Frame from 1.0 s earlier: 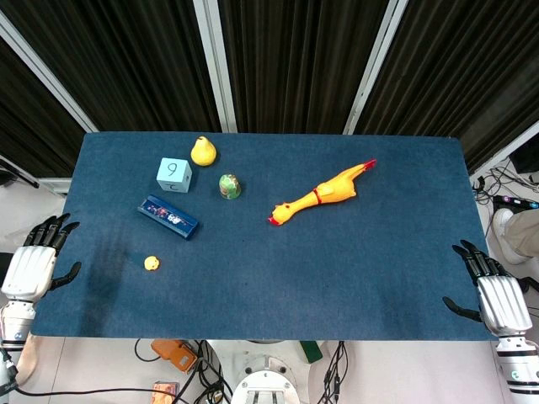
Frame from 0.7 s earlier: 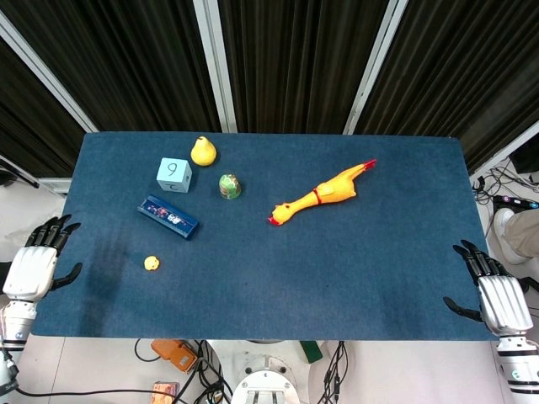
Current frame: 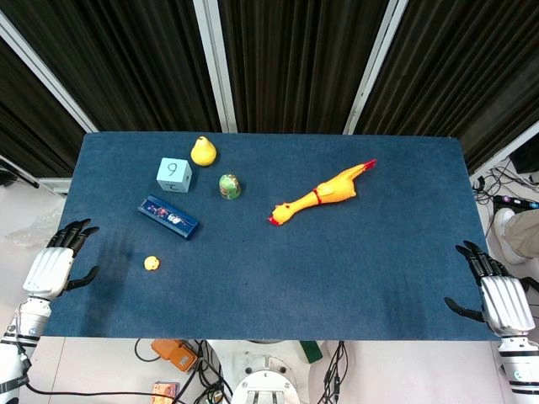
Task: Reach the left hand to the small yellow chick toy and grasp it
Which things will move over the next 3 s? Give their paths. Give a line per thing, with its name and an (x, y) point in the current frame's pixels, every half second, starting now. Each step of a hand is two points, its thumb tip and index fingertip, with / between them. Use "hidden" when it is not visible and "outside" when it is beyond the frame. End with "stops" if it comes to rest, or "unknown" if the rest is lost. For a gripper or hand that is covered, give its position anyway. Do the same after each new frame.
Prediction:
left robot hand: (97, 268)/(98, 228) (131, 271)/(137, 233) (131, 272)/(139, 238) (144, 275)/(152, 247) (148, 276)/(155, 256) (149, 275)/(154, 259) (148, 275)/(152, 260)

